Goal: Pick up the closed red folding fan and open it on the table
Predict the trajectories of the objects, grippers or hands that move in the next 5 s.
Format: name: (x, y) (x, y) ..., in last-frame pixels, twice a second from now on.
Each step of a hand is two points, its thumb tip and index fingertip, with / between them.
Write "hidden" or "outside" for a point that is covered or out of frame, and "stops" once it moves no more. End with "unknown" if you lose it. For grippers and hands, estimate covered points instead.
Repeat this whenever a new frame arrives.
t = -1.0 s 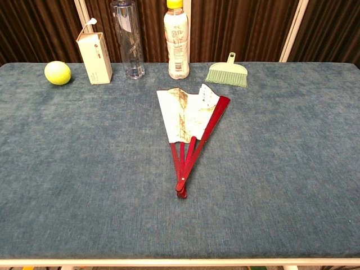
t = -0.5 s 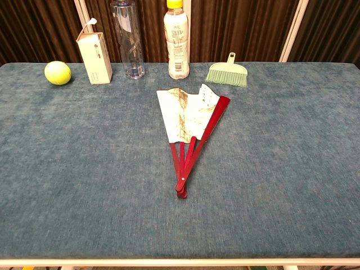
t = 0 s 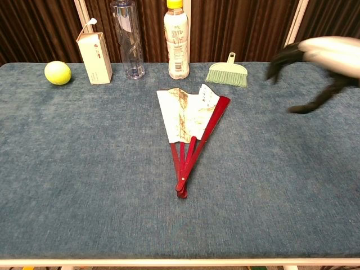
red folding fan: (190, 124) (190, 124) (189, 124) (181, 116) (174, 87) (157, 42) (130, 22) (116, 36) (120, 42) (128, 51) (139, 54)
left robot hand: outside outside outside outside outside (55, 74)/(64, 47) (103, 69)/(107, 55) (112, 61)/(106, 58) (116, 64)/(107, 63) (97, 72)/(86, 65) (63, 71)/(49, 57)
right robot hand: (289, 110)/(267, 79) (220, 128)/(208, 110) (210, 134)/(201, 121) (199, 120)/(194, 114) (192, 78)/(188, 72) (175, 28)/(172, 22) (136, 4)/(141, 2) (116, 18)/(126, 10) (122, 22)/(132, 14) (144, 22)/(149, 13) (184, 31)/(179, 20)

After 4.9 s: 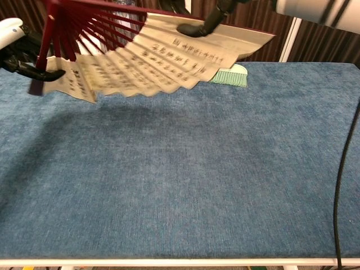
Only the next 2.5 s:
red folding fan: (135, 53) (155, 54) (171, 70) (174, 95) (172, 116) (174, 120)
left robot hand: (65, 72)/(51, 59) (55, 69)/(45, 53) (69, 89)/(64, 52) (79, 106)/(82, 49) (63, 115)/(75, 52) outside
right robot hand: (177, 29)/(172, 18) (213, 39)/(206, 29) (233, 60)/(209, 41) (257, 95)/(212, 55) (296, 117)/(249, 58) outside

